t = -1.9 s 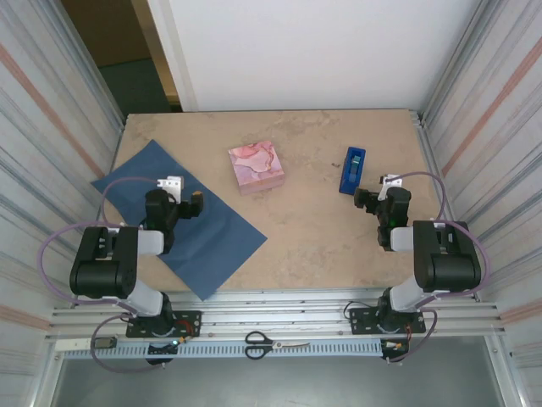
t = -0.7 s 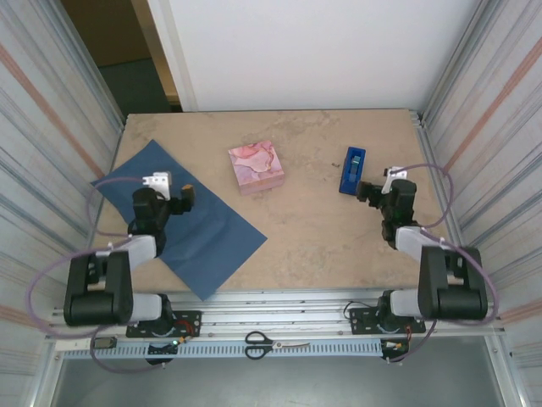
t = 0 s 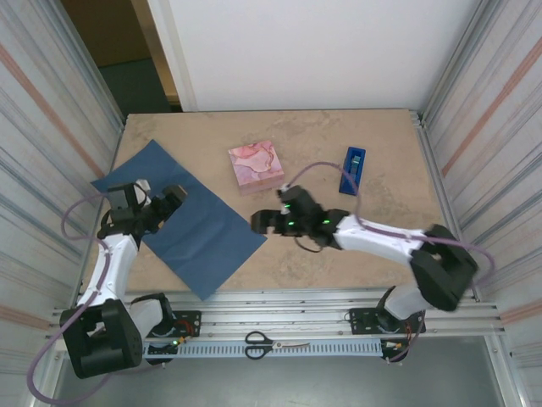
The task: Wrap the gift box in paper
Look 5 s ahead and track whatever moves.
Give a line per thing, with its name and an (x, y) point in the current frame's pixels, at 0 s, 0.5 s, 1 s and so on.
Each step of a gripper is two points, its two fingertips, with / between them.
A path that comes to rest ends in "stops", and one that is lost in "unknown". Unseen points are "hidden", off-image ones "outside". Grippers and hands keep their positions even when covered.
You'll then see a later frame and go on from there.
blue wrapping paper: (180, 217) (186, 218) (213, 224) (228, 227) (241, 230) (252, 235) (255, 237) stops
robot's left gripper: (166, 213)/(183, 194) (164, 222)/(183, 203) (184, 217)/(204, 201) (198, 218)/(218, 205) (195, 240)/(215, 224) (206, 256)/(225, 240) (209, 253)/(229, 238) (209, 262)/(229, 248) (207, 227)/(227, 214) (220, 178)/(234, 163) (237, 179)/(248, 167)
robot's right gripper: (254, 222)/(278, 222) (210, 258)/(235, 254) (259, 256)/(283, 249) (292, 231)/(319, 230) (285, 242)/(312, 247) (311, 236)/(337, 244) (298, 234)/(319, 240) (311, 239)/(332, 246) (300, 203)/(325, 210) (274, 164)/(293, 173) (266, 161)/(281, 171)

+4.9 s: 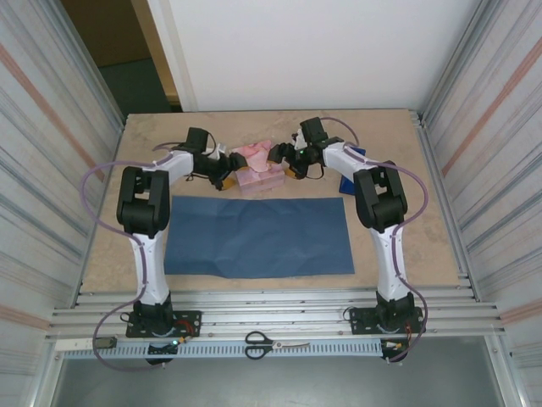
pink marbled gift box: (257, 166) (257, 162) (259, 170) (260, 196) (261, 222) stops
robot's left gripper: (235, 181)/(247, 168) (238, 172)/(247, 163) (239, 174)/(248, 165) (237, 218)/(248, 212) (236, 238)/(250, 231) (217, 229)/(231, 219) (213, 237)/(224, 227) (215, 235)/(226, 225) (226, 221)/(240, 211) (237, 230)/(250, 222) (238, 227)/(250, 221)
robot's right gripper: (268, 161)/(283, 171) (269, 159)/(280, 167) (271, 170)/(283, 179) (269, 215)/(285, 221) (270, 229)/(289, 236) (301, 219)/(317, 228) (311, 226)/(324, 233) (313, 219)/(327, 227) (287, 204)/(307, 214) (274, 220)/(292, 228) (268, 223)/(285, 230)

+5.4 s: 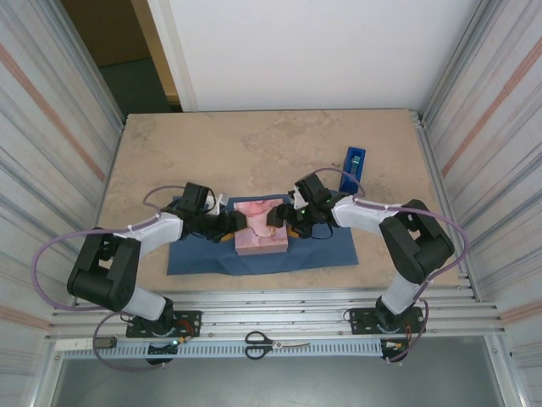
blue wrapping paper: (262, 234) (261, 234) (260, 234) (260, 234) (260, 234) (260, 234) (259, 233) (259, 233) (256, 233) (251, 233) (247, 232)
robot's left gripper: (237, 233)/(249, 226) (236, 233)/(248, 227) (235, 232)/(247, 226) (234, 235)/(248, 227) (225, 225)/(243, 218) (211, 216)/(231, 210) (213, 219)/(233, 213) (215, 221)/(234, 214) (215, 222)/(234, 215) (218, 224)/(236, 216) (229, 230)/(244, 221)
robot's right gripper: (267, 224)/(284, 231) (267, 225)/(283, 232) (267, 225)/(282, 231) (267, 226)/(284, 233) (294, 212)/(319, 221) (347, 238)/(361, 255) (339, 245)/(348, 255) (339, 236)/(346, 244) (338, 241)/(338, 242) (321, 231)/(322, 231) (309, 230)/(310, 231)

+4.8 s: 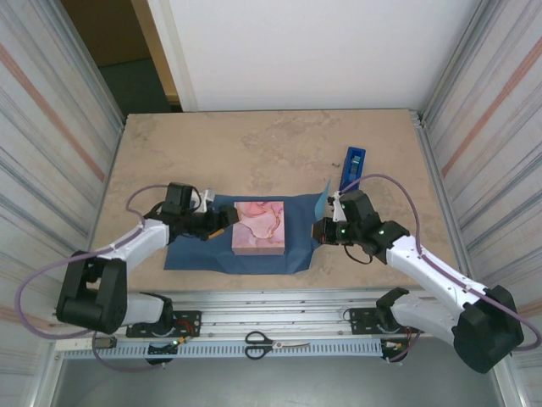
blue wrapping paper: (248, 232) (246, 232) (246, 232) (238, 230) (235, 230) (234, 230) stops
robot's left gripper: (224, 228)/(240, 219) (235, 229)/(249, 222) (234, 227)/(248, 220) (229, 214)/(241, 207) (247, 214)/(258, 204) (254, 210)/(262, 203) (256, 211)/(260, 208) (253, 214)/(253, 214) (251, 216)/(251, 216) (244, 223)/(244, 223) (241, 225)/(241, 225)
robot's right gripper: (312, 230)/(313, 231) (308, 230)/(309, 230) (306, 230)/(307, 230) (275, 227)/(276, 226) (264, 237)/(265, 236) (260, 239)/(261, 238) (257, 239)/(259, 238) (258, 225)/(274, 221) (282, 211)/(302, 217) (278, 217)/(301, 226) (267, 224)/(290, 232)

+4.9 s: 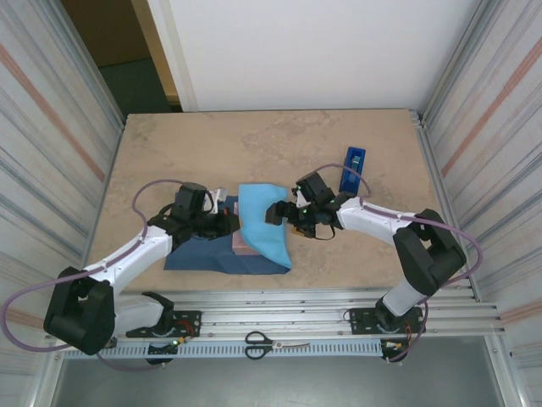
robot's left gripper: (242, 225)/(242, 225) (234, 228)/(243, 225) (228, 224)/(248, 217) (233, 233)/(247, 229) stops
robot's right gripper: (268, 221)/(291, 230) (266, 229)/(291, 237) (266, 229)/(291, 237) (265, 229)/(289, 237) (265, 225)/(287, 231) (253, 264)/(255, 264) (244, 255)/(250, 254) (233, 259)/(236, 259) (232, 253)/(237, 251) (242, 264)/(245, 263) (254, 229)/(262, 228)

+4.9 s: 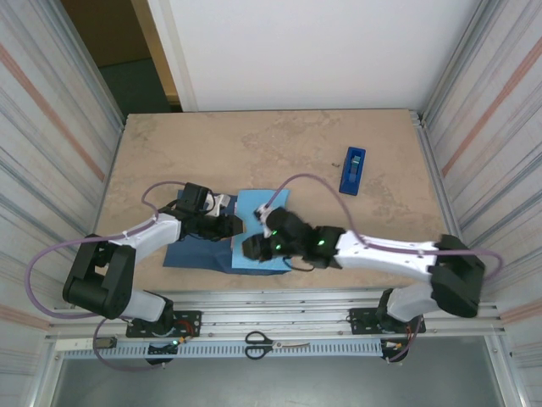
blue wrapping paper: (229, 231) (229, 231) (229, 231) (229, 231) (229, 231) (229, 231) (233, 231) (237, 230) (242, 229) stops
pink marbled gift box: (257, 227) (257, 227) (257, 227) (257, 227) (257, 227) (257, 227) (261, 226) (266, 225) (270, 224) stops
robot's left gripper: (236, 233)/(244, 231) (236, 233)/(244, 231) (236, 233)/(244, 231) (237, 233)/(244, 231) (237, 233)/(244, 231) (237, 233)/(244, 231) (237, 233)/(244, 231) (242, 232)/(248, 229) (248, 230)/(254, 227) stops
robot's right gripper: (243, 247)/(250, 245) (284, 252)/(302, 255) (266, 266)/(279, 265) (273, 240)/(291, 241) (268, 256)/(295, 258) (270, 250)/(297, 252) (274, 208)/(292, 217) (274, 209)/(288, 217) (279, 201)/(298, 210) (277, 205)/(295, 213) (276, 207)/(295, 216)

